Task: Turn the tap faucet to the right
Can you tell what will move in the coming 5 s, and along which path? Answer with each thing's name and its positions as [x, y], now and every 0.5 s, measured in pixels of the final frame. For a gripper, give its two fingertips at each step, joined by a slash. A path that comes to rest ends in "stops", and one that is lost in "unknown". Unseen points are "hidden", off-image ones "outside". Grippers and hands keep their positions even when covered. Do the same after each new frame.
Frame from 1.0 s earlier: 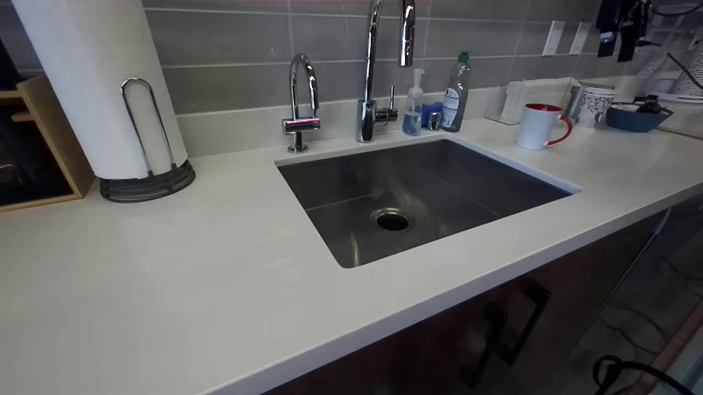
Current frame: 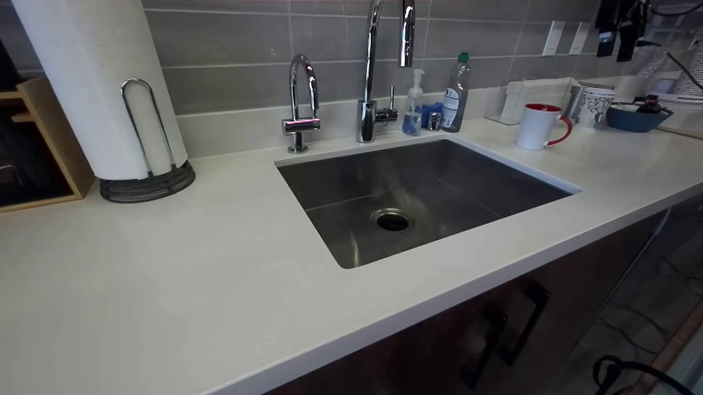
black robot gripper: [604, 56]/[624, 61] [583, 33]/[609, 37] outside outside outside outside outside outside [399, 0]/[435, 8] [403, 5]/[441, 13] [409, 10]/[449, 18]

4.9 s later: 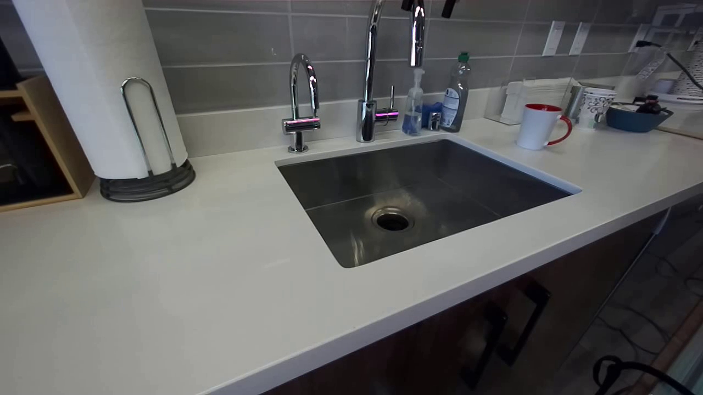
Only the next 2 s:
tall chrome gooseneck faucet: [389, 66] [399, 65] [405, 64] stops
black robot gripper: [406, 10]/[446, 18] [429, 14]/[469, 19] [446, 16]/[484, 20] [446, 6]/[483, 11] outside

